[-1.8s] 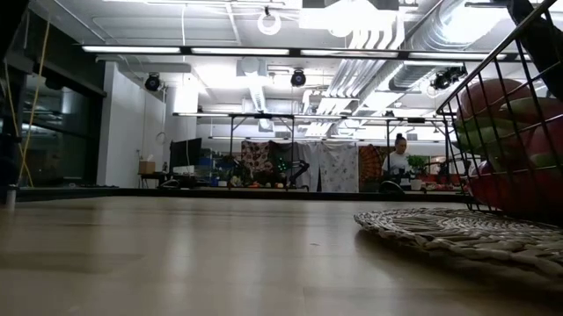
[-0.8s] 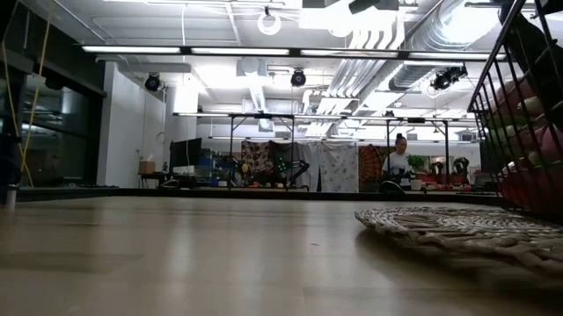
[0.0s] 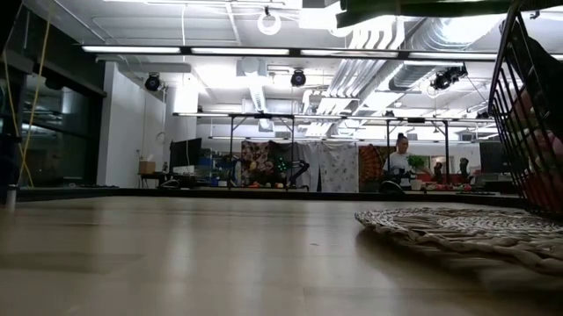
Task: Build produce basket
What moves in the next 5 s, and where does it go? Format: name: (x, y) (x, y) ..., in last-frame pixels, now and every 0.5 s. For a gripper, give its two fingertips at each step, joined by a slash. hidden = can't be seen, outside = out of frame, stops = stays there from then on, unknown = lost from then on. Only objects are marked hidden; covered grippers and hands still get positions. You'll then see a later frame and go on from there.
black wire basket of produce: (542, 123) (542, 123) (542, 123) (542, 123) (542, 123) (542, 123) (542, 123) (538, 125) (528, 132) stops
robot's right gripper: outside outside outside outside (536, 35)/(553, 61) (491, 69)/(495, 72) (505, 106)/(505, 106) (492, 118)/(492, 118) (468, 108)/(468, 108) (423, 16)/(423, 16) outside

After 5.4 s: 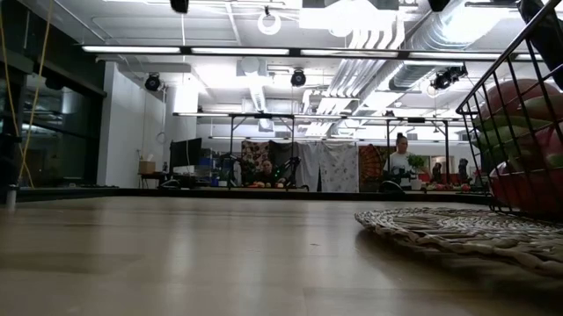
robot's left gripper: outside (206, 7)/(206, 7) (161, 39)/(161, 39) (145, 56)/(145, 56) (135, 64)/(135, 64) (138, 68)/(138, 68) stops
robot's right gripper: outside outside outside outside outside outside outside (462, 15)/(462, 15) (439, 79)/(439, 79) stops

